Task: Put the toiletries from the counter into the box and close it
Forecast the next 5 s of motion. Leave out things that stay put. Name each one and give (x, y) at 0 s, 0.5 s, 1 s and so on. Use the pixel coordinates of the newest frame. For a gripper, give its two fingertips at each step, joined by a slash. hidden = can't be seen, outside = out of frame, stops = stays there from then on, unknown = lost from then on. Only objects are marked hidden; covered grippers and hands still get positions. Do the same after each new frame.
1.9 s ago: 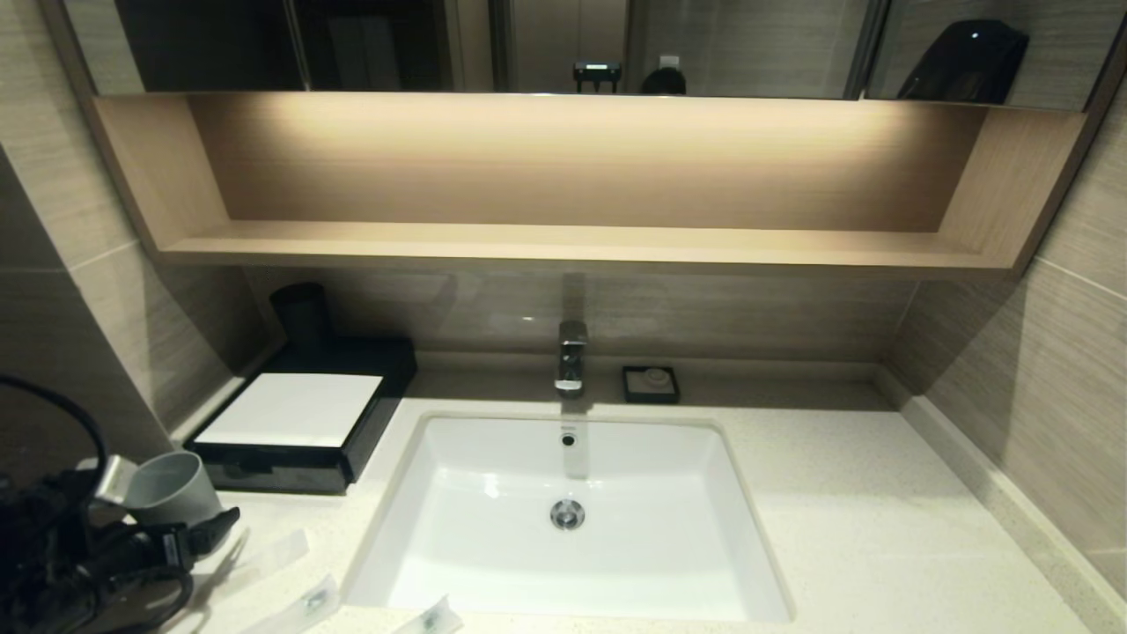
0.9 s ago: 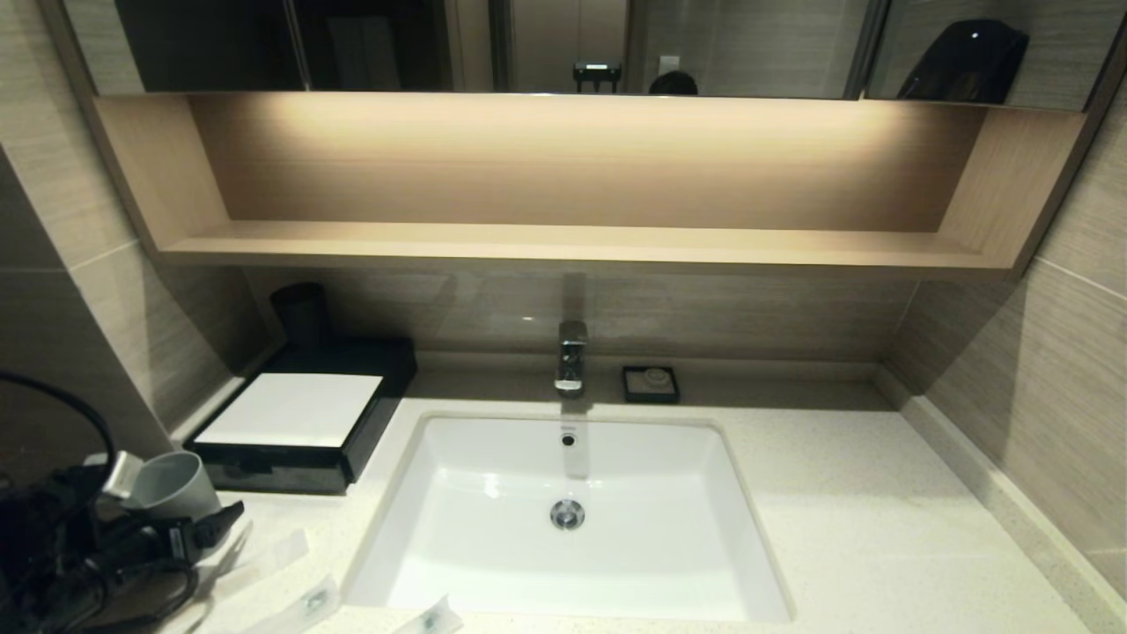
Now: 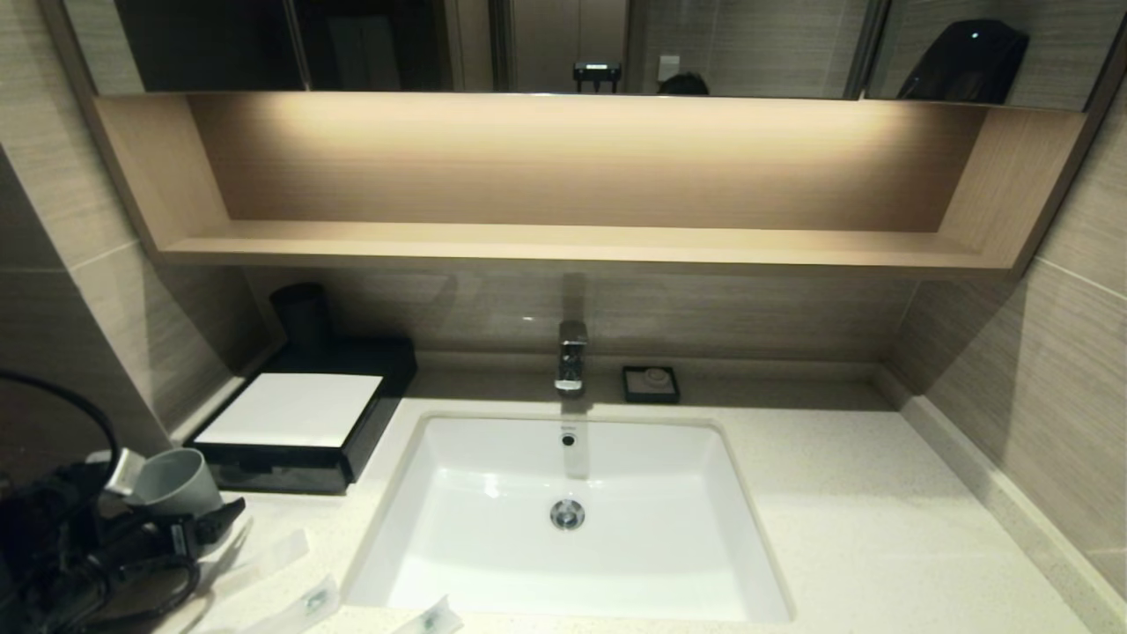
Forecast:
light gray cup: (180, 502) (180, 495) (175, 489) (164, 452) (153, 411) (182, 376) (248, 367) (271, 361) (281, 361) (292, 359) (299, 356)
robot's left gripper: (168, 517)/(248, 509) (179, 511)/(230, 504) (177, 506)/(228, 499) (147, 473)/(202, 466) (150, 423)/(207, 417) (181, 390)/(235, 385) (247, 379)/(296, 378) (265, 370)/(311, 369) (273, 370)/(318, 368) (284, 367)/(327, 366) (290, 365)/(332, 363)

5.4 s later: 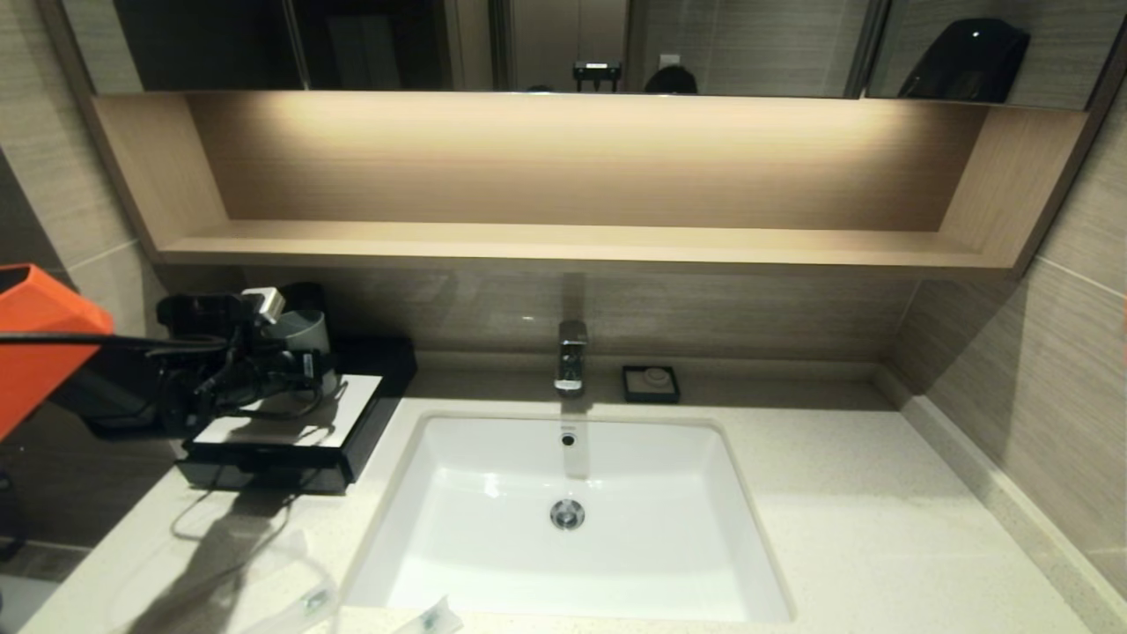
light gray cup: (305, 356) (309, 353) (313, 351) (317, 347) (322, 344) (326, 342) (331, 340) (335, 336) stops
robot's left gripper: (293, 364)/(335, 362) (299, 362)/(340, 361) (304, 356)/(344, 354) (307, 352)/(347, 351) (312, 351)/(352, 349) (319, 345)/(358, 344) (321, 344)/(360, 343) (326, 345)/(364, 344) stops

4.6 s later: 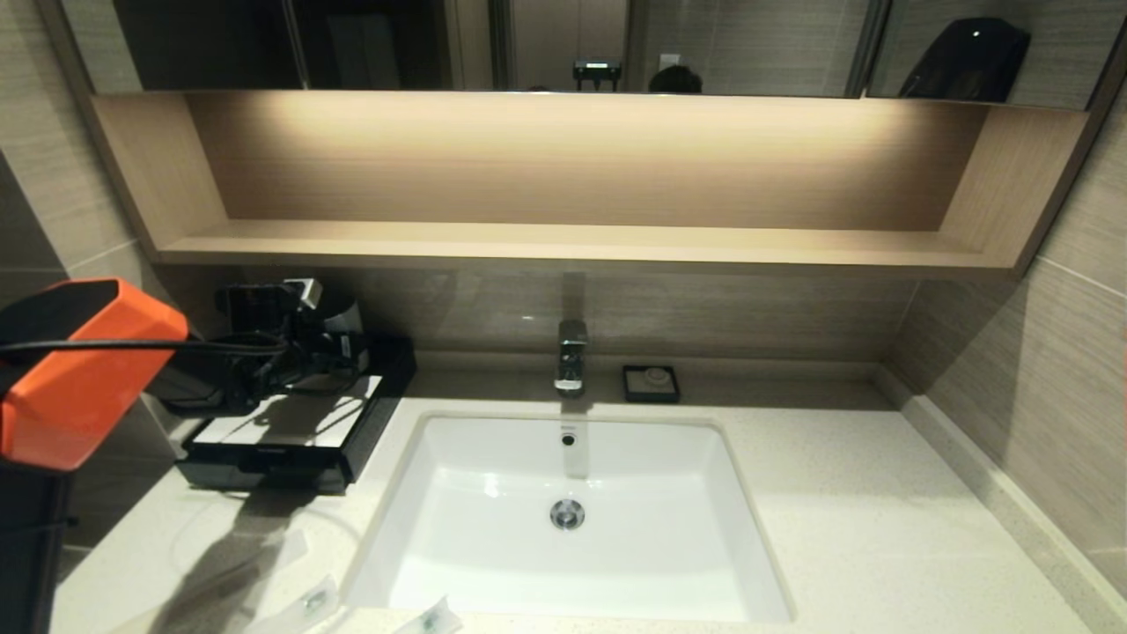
robot's left gripper: (330, 342)/(367, 341) (330, 341)/(368, 339) (331, 339)/(369, 338) (332, 338)/(369, 337) (332, 340)/(369, 338) (329, 340)/(369, 338) (323, 341)/(376, 338) (319, 343)/(377, 339) (308, 351)/(371, 346) (308, 357)/(357, 352) (333, 350)/(334, 350)

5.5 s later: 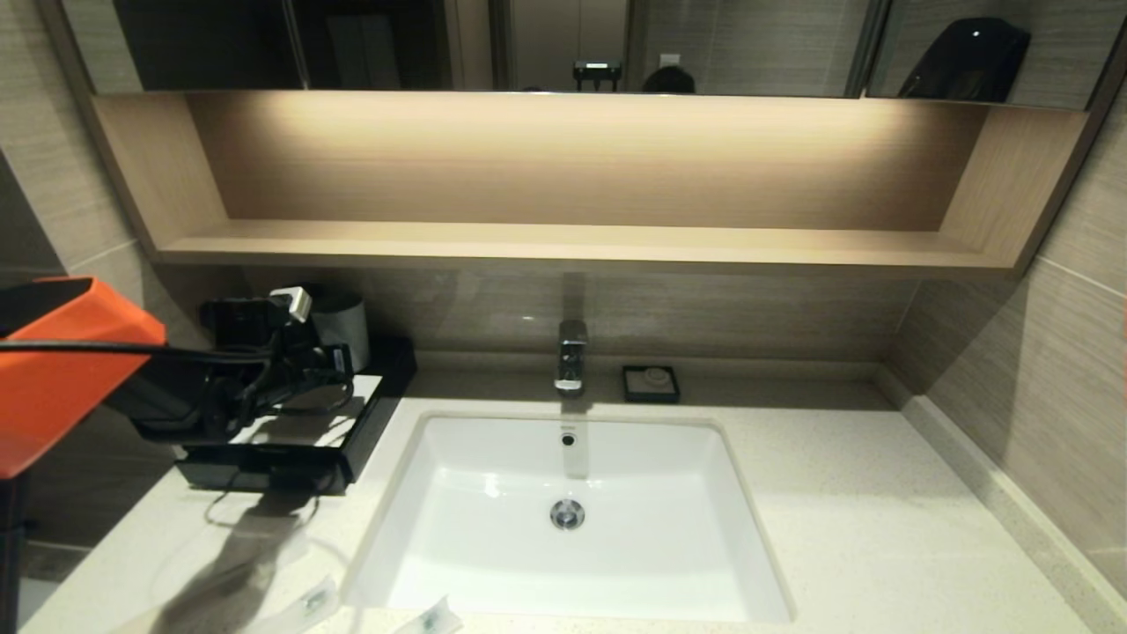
robot's left gripper: (341, 356)/(342, 356) (345, 356)/(346, 355) (346, 356)/(348, 356) (347, 358)/(349, 358) (342, 359)/(343, 359) (321, 363)/(323, 363) (285, 395)/(287, 395) (239, 438)/(241, 438) (221, 466)/(223, 466) (224, 459)/(226, 458) (231, 471)/(234, 471)

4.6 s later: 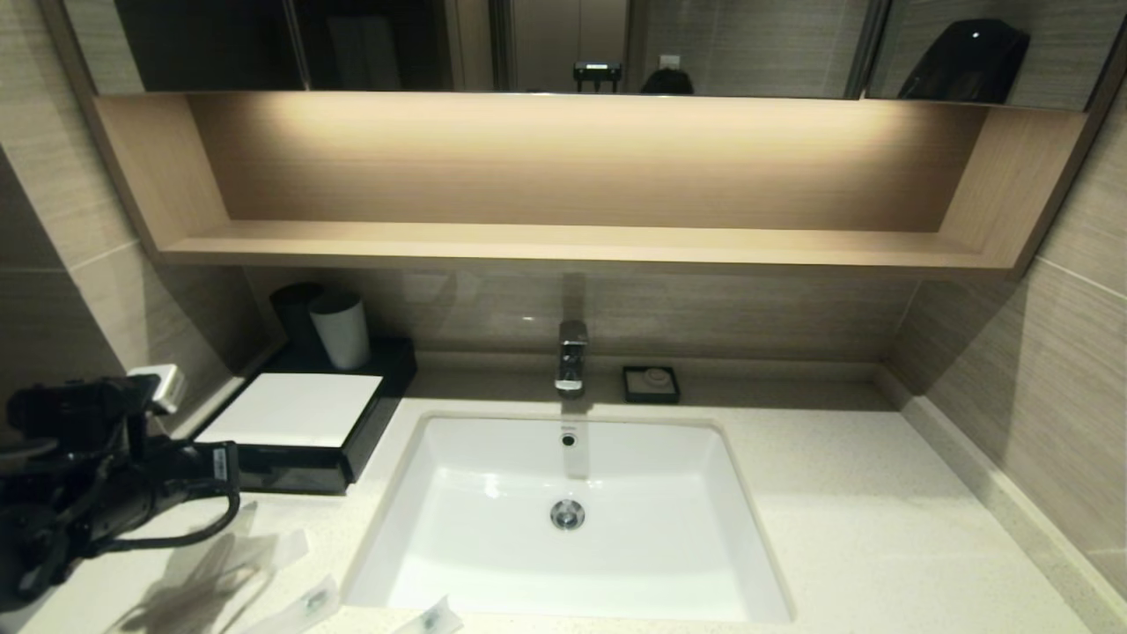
robot's left gripper: (223, 457)/(226, 457) (235, 474)/(237, 474) (240, 475)/(243, 475) (247, 475)/(249, 474) (251, 472)/(253, 472) (254, 473)/(256, 473) stops

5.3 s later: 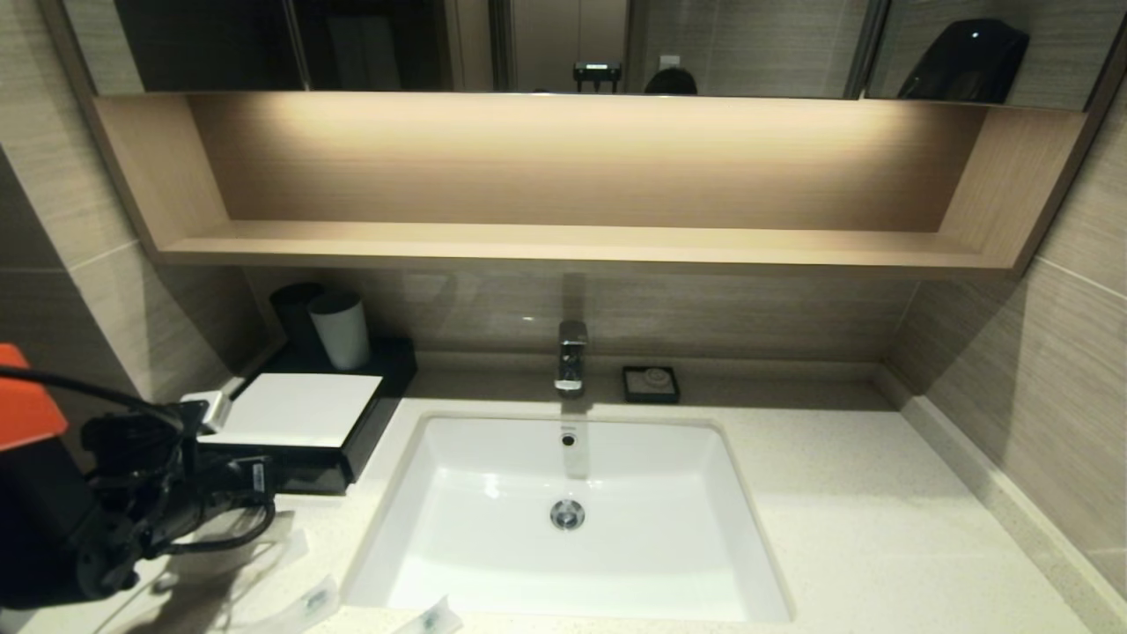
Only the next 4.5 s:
black box drawer: (275, 456) (275, 457) (275, 457) (273, 461) (268, 469) (266, 473) (263, 478) (260, 483) (258, 488) (254, 494)
robot's left gripper: (262, 470)/(264, 470) (263, 469)/(265, 469) (264, 472)/(266, 471) (263, 480)/(266, 479) (263, 483)/(265, 483) (262, 487)/(264, 487) (260, 495)/(262, 495) (257, 502)/(259, 502) (255, 514)/(257, 513) (252, 527)/(255, 527)

